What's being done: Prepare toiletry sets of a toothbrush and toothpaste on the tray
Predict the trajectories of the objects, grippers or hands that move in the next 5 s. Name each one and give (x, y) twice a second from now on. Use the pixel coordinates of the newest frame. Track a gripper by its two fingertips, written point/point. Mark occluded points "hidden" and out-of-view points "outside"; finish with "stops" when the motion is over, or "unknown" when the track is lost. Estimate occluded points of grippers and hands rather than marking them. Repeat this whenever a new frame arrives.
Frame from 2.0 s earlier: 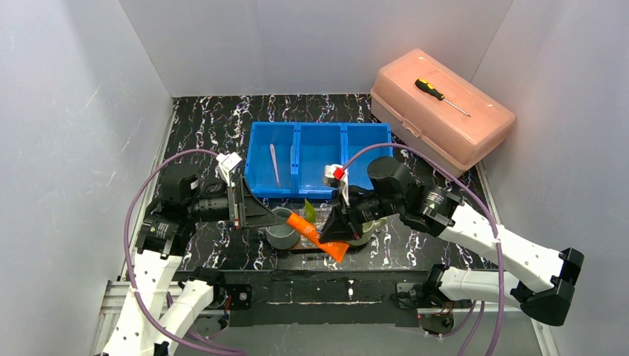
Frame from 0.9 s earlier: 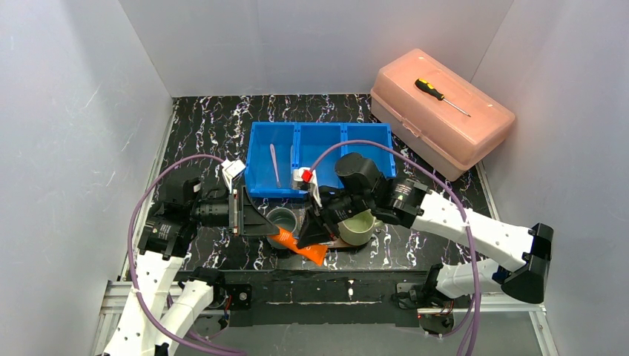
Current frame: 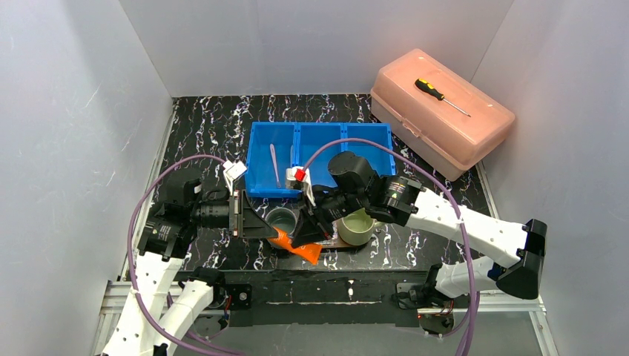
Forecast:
orange toothpaste tube: (293, 245) (290, 243) (283, 232) (276, 219) (280, 210) (282, 208) (282, 211) (282, 215) (289, 211) (310, 194) (337, 190)
robot's left gripper: (277, 233)/(278, 234) (275, 234)/(276, 235) (263, 226)/(266, 228) (255, 215)/(258, 216) (259, 207)/(260, 207) (262, 204)/(263, 205) (263, 209)/(264, 212) (263, 209)/(264, 214) (258, 206)/(269, 213) (248, 210)/(266, 215) (246, 214)/(266, 219)
robot's right gripper: (291, 243)/(291, 241) (293, 238)/(296, 222) (313, 225)/(321, 205) (306, 219)/(311, 205) (300, 215)/(301, 202) (298, 213)/(298, 204) (299, 210)/(298, 206) (299, 210)/(299, 210) (303, 206)/(303, 206) (332, 185)/(332, 184) (349, 184)/(349, 184)

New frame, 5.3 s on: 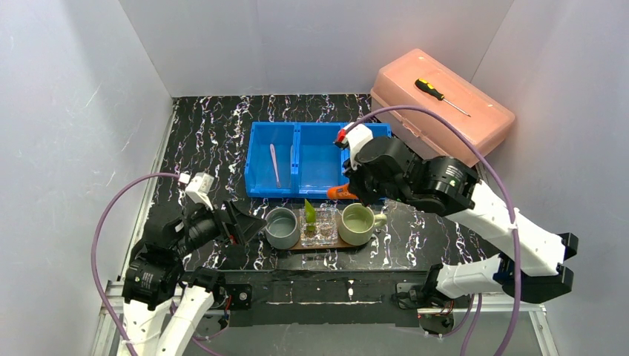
orange toothpaste tube: (347, 192) (340, 202) (332, 209) (330, 208) (329, 208) (328, 209) (328, 213) (327, 218) stops
robot's right gripper: (350, 187)/(350, 187) (342, 198)/(342, 198) (332, 203)/(332, 203) (331, 200)/(331, 200) (331, 201)/(331, 200) (328, 203)/(328, 203) (327, 207)/(327, 207) (326, 209)/(326, 209) (324, 210)/(327, 207) (322, 205)/(329, 199) (319, 191)/(330, 181)

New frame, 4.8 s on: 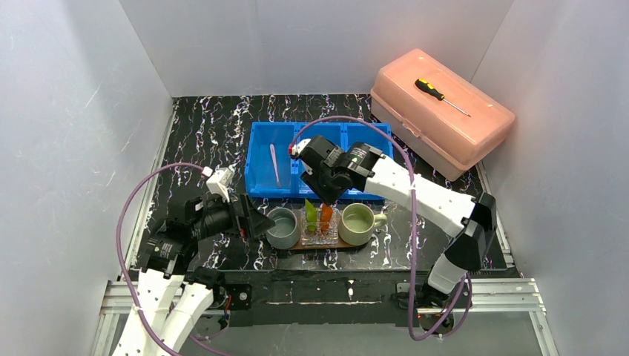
pink toothbrush: (275, 165) (275, 165) (275, 165) (275, 165) (275, 165) (275, 165) (275, 165) (275, 165) (275, 165) (273, 164) (271, 153)
robot's left gripper: (255, 218)/(275, 222) (254, 215)/(275, 215) (259, 183)/(282, 178) (261, 163)/(284, 157) (265, 163)/(279, 159) (267, 168)/(278, 166) (272, 170)/(281, 169) (273, 173)/(280, 172) (277, 171)/(277, 171) (273, 173)/(273, 173) (271, 153)/(271, 153)
robot's right gripper: (323, 200)/(332, 192) (316, 184)/(328, 174) (318, 171)/(332, 161) (330, 178)/(345, 169) (336, 180)/(351, 171) (336, 181)/(351, 173) (337, 185)/(352, 177) (337, 186)/(351, 178) stops

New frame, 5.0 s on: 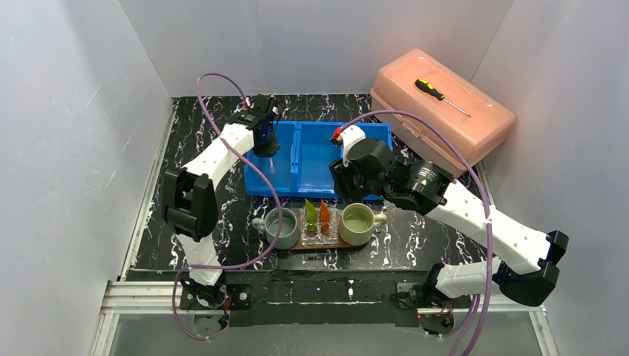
pink toothbrush: (270, 151) (278, 138) (290, 138) (294, 150) (291, 158) (288, 161) (286, 162) (286, 163) (286, 164) (287, 165) (297, 163)
robot's left gripper: (271, 155)/(271, 155) (277, 143)/(277, 143) (293, 149)/(293, 149) (298, 166)/(298, 166) (294, 167)/(294, 167) (290, 166)/(290, 166) (289, 168)/(289, 168) (288, 170)/(288, 170) (288, 171)/(288, 171) (288, 172)/(288, 172) (288, 177)/(290, 164)
robot's right gripper: (334, 189)/(348, 181) (327, 192)/(343, 181) (313, 187)/(333, 172) (304, 191)/(321, 176) (305, 207)/(316, 180) (296, 222)/(302, 189) (295, 198)/(303, 173) (289, 196)/(293, 179) (287, 193)/(290, 180) (287, 187)/(288, 185) (288, 184)/(288, 183)

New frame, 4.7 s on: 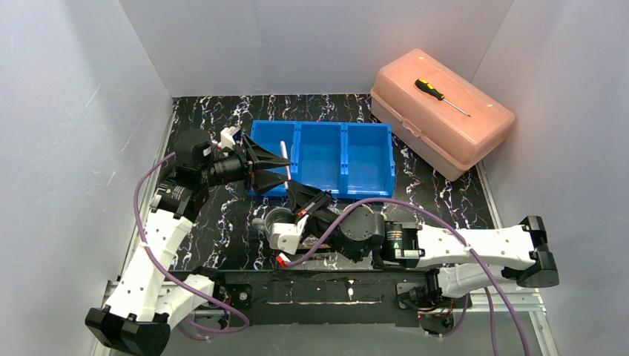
pink toothbrush: (287, 166) (306, 160) (330, 159) (339, 172) (340, 201) (340, 217) (339, 219) (338, 221) stops
robot's left gripper: (288, 177)/(290, 164) (289, 179)/(293, 160) (285, 180)/(292, 163) (277, 187)/(287, 173) (270, 195)/(285, 185) (261, 200)/(279, 194) (257, 206)/(277, 202) stops
robot's right gripper: (288, 184)/(288, 184) (309, 163)/(309, 162) (329, 158)/(330, 157) (345, 162)/(345, 161) (348, 194)/(348, 193) (343, 211)/(344, 210) (340, 210)/(341, 210) (340, 213)/(340, 212) (342, 216)/(343, 216) stops

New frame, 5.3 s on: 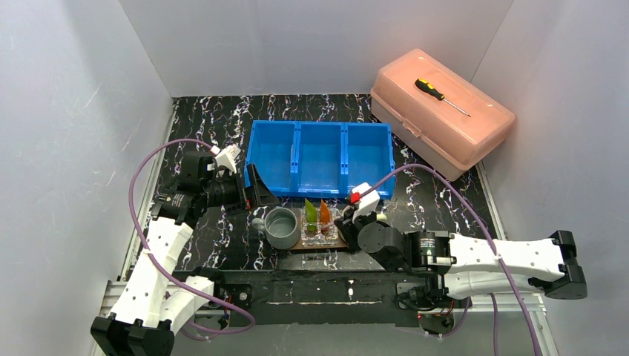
robot's left gripper: (258, 206)/(278, 201) (258, 206)/(278, 201) (258, 206)/(278, 201) (259, 205)/(279, 200) (259, 202)/(279, 197) (256, 182)/(278, 176) (260, 175)/(279, 167) (274, 166)/(274, 166) (279, 162)/(279, 162) (288, 165)/(288, 165) (292, 167)/(292, 167)
robot's right gripper: (338, 219)/(339, 219) (336, 224)/(337, 223) (335, 227)/(337, 227) (332, 232)/(341, 227) (331, 228)/(342, 222) (327, 214)/(345, 204) (323, 184)/(341, 176) (319, 187)/(335, 180) (326, 189)/(342, 181) stops

